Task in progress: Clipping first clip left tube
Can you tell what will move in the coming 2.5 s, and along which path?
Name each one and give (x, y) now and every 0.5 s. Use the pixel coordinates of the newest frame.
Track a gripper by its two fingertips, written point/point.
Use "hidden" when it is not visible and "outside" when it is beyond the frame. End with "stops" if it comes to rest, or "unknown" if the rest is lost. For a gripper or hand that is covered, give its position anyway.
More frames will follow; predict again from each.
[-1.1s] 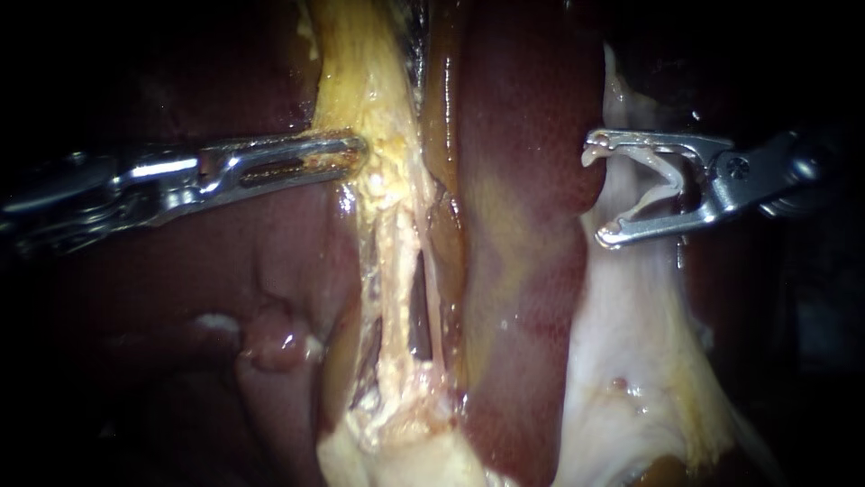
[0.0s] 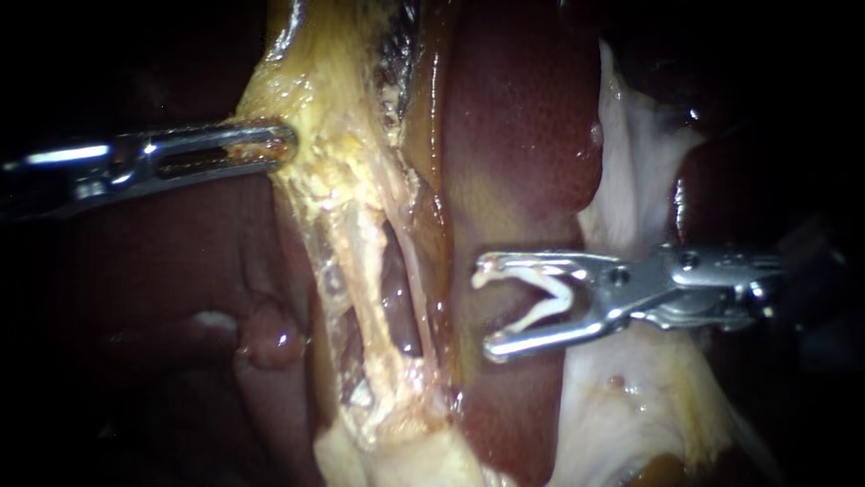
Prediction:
white surgical clip: (524, 300) (446, 329) (418, 334) (396, 347) (384, 371) (374, 380)
right gripper: (477, 261)/(487, 353) (404, 294)/(408, 375) (383, 299)/(384, 376) (370, 311)/(360, 390) (354, 339)/(350, 414) (335, 349)/(338, 422)

